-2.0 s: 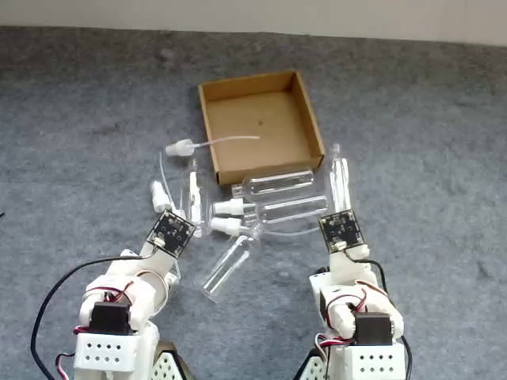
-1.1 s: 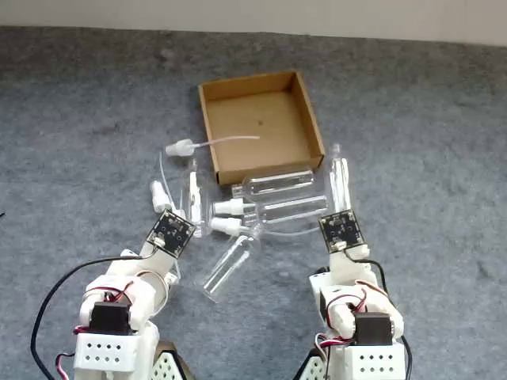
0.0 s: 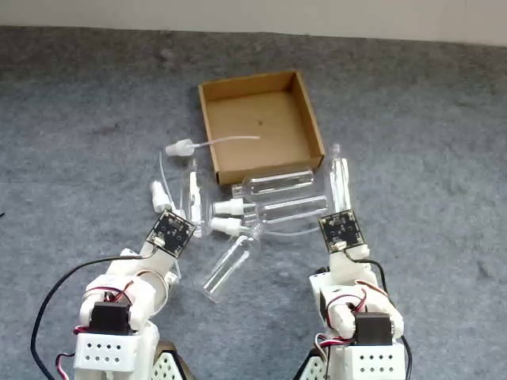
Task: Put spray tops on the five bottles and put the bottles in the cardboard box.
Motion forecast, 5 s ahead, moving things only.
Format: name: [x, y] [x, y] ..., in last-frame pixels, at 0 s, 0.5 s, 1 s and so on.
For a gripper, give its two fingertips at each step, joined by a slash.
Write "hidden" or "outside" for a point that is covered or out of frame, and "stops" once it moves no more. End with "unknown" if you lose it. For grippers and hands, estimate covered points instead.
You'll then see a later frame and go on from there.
clear plastic bottle: [339, 185] [339, 185] [339, 185] [339, 185] [338, 185] [340, 188] [363, 200] [382, 221] [397, 225] [403, 216] [392, 222]
left gripper: [155, 260]/[162, 263] [133, 253]/[140, 256] [133, 253]/[140, 256] [133, 253]/[140, 256] [133, 253]/[140, 256] [133, 253]/[140, 256] [133, 253]/[140, 256] [133, 253]/[140, 256] [133, 253]/[140, 256] [133, 253]/[140, 256] [125, 246]/[136, 249]
right gripper: [330, 269]/[339, 267] [325, 249]/[349, 245] [333, 249]/[355, 245] [340, 218]/[371, 212] [325, 180]/[360, 174] [323, 186]/[358, 182] [347, 203]/[379, 203] [365, 231]/[397, 232] [381, 230]/[413, 232] [388, 216]/[419, 219] [375, 221]/[407, 222]

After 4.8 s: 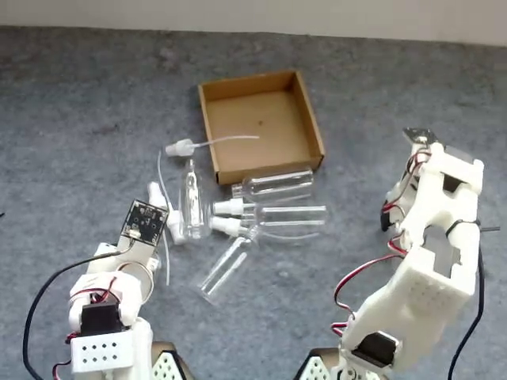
clear plastic bottle: [402, 220] [379, 225] [359, 239] [350, 247] [349, 248] [313, 234] [253, 220] [227, 249] [222, 257] stops
white spray top: [162, 223] [162, 223] [162, 223] [159, 221] [151, 218] [131, 196] [111, 168] [125, 160] [137, 166] [149, 170] [154, 171]
left gripper: [133, 253]/[140, 256] [113, 235]/[129, 239] [125, 209]/[150, 212] [137, 198]/[160, 199] [140, 195]/[156, 195] [121, 161]/[137, 160] [84, 127]/[114, 120] [91, 124]/[124, 116] [105, 131]/[139, 122] [118, 137]/[152, 127] [123, 139]/[158, 129]
right gripper: [384, 225]/[416, 228] [361, 214]/[393, 214] [341, 231]/[374, 225] [332, 241]/[365, 233] [331, 242]/[364, 234] [297, 230]/[328, 217] [234, 224]/[264, 201] [198, 250]/[230, 224] [195, 261]/[226, 233] [194, 266]/[224, 237] [194, 266]/[224, 237]

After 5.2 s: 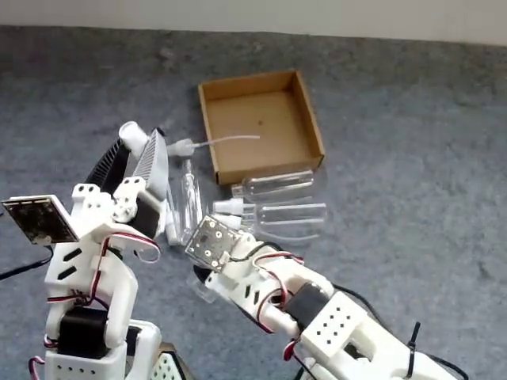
clear plastic bottle: [220, 260] [220, 260] [220, 260] [220, 260] [220, 260] [221, 260] [222, 259] [238, 237] [234, 240] stops
white spray top: [154, 171] [156, 172] [159, 172] [159, 171] [153, 166] [157, 165] [183, 181] [201, 197] [215, 212] stops
left gripper: [123, 139]/[158, 128] [124, 140]/[159, 130] [126, 142]/[160, 132] [126, 141]/[160, 131] [121, 133]/[156, 124] [124, 133]/[160, 125] [156, 152]/[190, 149] [168, 173]/[204, 171] [186, 183]/[221, 189] [156, 176]/[203, 183] [137, 164]/[166, 165]
right gripper: [194, 266]/[224, 237] [194, 266]/[224, 237] [194, 266]/[224, 237] [194, 266]/[224, 237] [194, 266]/[225, 237] [196, 267]/[226, 237] [196, 266]/[226, 237] [212, 241]/[245, 214] [209, 247]/[241, 219] [208, 242]/[241, 216] [208, 242]/[241, 216]

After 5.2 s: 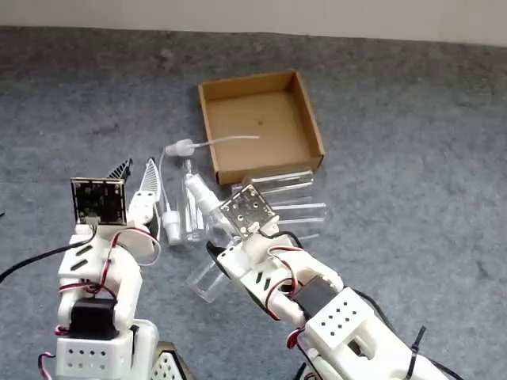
clear plastic bottle: [233, 238] [226, 244] [231, 238] [233, 235] [231, 240] [227, 248] [232, 249] stops
white spray top: [214, 211] [209, 215] [214, 212] [220, 206] [218, 210] [215, 218] [212, 225] stops
left gripper: [130, 159]/[151, 158] [154, 165]/[173, 167] [161, 167]/[180, 169] [150, 158]/[184, 160] [154, 156]/[191, 160] [163, 156]/[200, 161] [116, 145]/[160, 142] [141, 166]/[189, 177] [159, 175]/[203, 186] [177, 185]/[217, 196] [159, 163]/[200, 174]
right gripper: [208, 242]/[241, 216] [202, 247]/[235, 221] [208, 242]/[241, 217] [210, 235]/[244, 212] [209, 240]/[243, 217] [208, 249]/[242, 225] [209, 253]/[242, 227] stops

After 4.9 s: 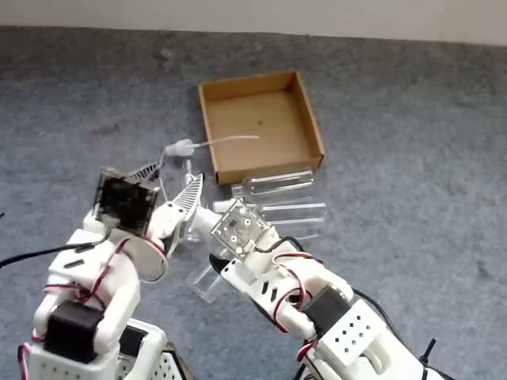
clear plastic bottle: [234, 250] [234, 250] [234, 250] [240, 246] [264, 226] [291, 202] [307, 188] stops
white spray top: [213, 228] [213, 228] [213, 228] [220, 222] [250, 198] [287, 170] [309, 154] stops
clear plastic bottle: [191, 203] [191, 203] [191, 203] [191, 203] [191, 203] [191, 203] [191, 207] [191, 215] [191, 219] stops
white spray top: [203, 144] [203, 144] [203, 144] [203, 144] [203, 144] [203, 144] [202, 151] [200, 170] [199, 175] stops
left gripper: [162, 162]/[202, 174] [147, 166]/[193, 172] [163, 168]/[204, 177] [128, 159]/[174, 157] [128, 144]/[173, 140] [137, 127]/[180, 125] [145, 125]/[183, 127] [152, 146]/[181, 155] [151, 152]/[176, 167] [182, 139]/[210, 149] [193, 156]/[219, 163]
right gripper: [210, 254]/[242, 228] [210, 255]/[242, 229] [210, 256]/[242, 229] [215, 250]/[248, 225] [238, 224]/[275, 203] [266, 191]/[307, 178] [283, 172]/[326, 162] stops

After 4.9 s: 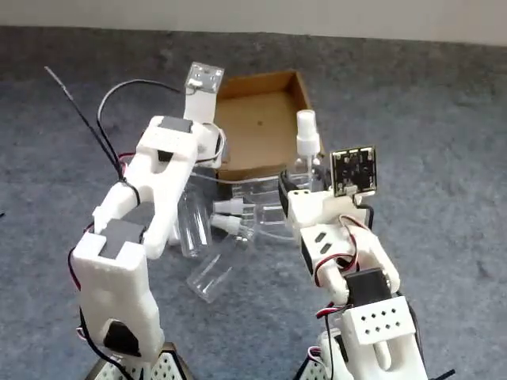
clear plastic bottle: [307, 188] [306, 191] [304, 193] [280, 148] [255, 102] [234, 100] [230, 110] [228, 110] [230, 109] [231, 109] [234, 111]
white spray top: [309, 154] [307, 157] [306, 160] [280, 113] [254, 67] [231, 68] [224, 83] [221, 84] [224, 83] [226, 83] [230, 86]
cardboard box: [261, 127] [251, 142] [252, 147] stops
clear plastic bottle: [276, 185] [276, 210] [274, 215] stops
clear plastic bottle: [287, 215] [287, 240] [287, 245] stops
clear plastic bottle: [223, 264] [217, 279] [214, 283] stops
white spray top: [199, 175] [190, 188] stops
white spray top: [166, 207] [158, 210] stops
white spray top: [250, 205] [250, 222] [248, 228] stops
white spray top: [251, 230] [246, 248] [243, 253] stops
left gripper: [196, 154]/[223, 160] [185, 161]/[206, 173] [186, 154]/[209, 165] [159, 181]/[186, 189] [132, 207]/[163, 213] [127, 212]/[158, 218] stops
right gripper: [283, 172]/[326, 162] [282, 175]/[326, 166] [281, 178]/[325, 169] [255, 132]/[298, 123] [229, 87]/[271, 76] [210, 88]/[248, 76] [205, 96]/[242, 84] [202, 93]/[238, 84] [205, 93]/[241, 82] [207, 93]/[243, 81] [210, 94]/[252, 84]

